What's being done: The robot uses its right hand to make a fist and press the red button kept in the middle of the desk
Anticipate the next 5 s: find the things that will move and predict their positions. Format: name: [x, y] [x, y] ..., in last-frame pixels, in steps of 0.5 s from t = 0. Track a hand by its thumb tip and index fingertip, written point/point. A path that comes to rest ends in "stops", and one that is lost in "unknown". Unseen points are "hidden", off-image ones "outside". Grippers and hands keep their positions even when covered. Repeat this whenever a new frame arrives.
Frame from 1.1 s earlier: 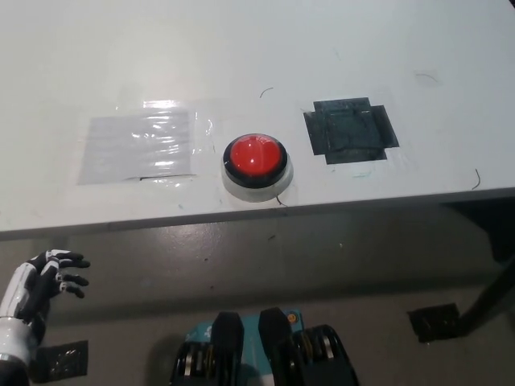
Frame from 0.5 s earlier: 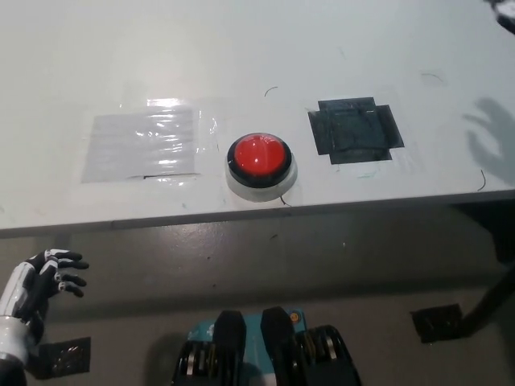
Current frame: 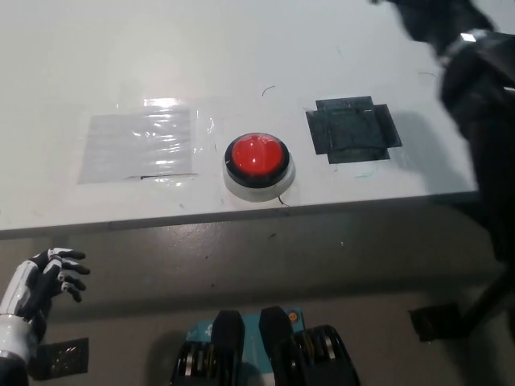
left robot hand: [89, 272]/[85, 256] [97, 262]/[92, 248] [106, 249]/[101, 239] [108, 244]/[102, 234] [108, 235]/[102, 225] [107, 230]/[100, 220] [105, 234]/[99, 226] [102, 243]/[96, 237] [98, 250]/[92, 239] stops
right robot hand: [344, 0]/[366, 0] [221, 31]/[244, 20] [171, 95]/[195, 69] [207, 130]/[229, 107] [218, 145]/[239, 122] [220, 149]/[240, 125] [231, 117]/[251, 98] [254, 37]/[275, 24] [450, 17]/[468, 2] outside outside

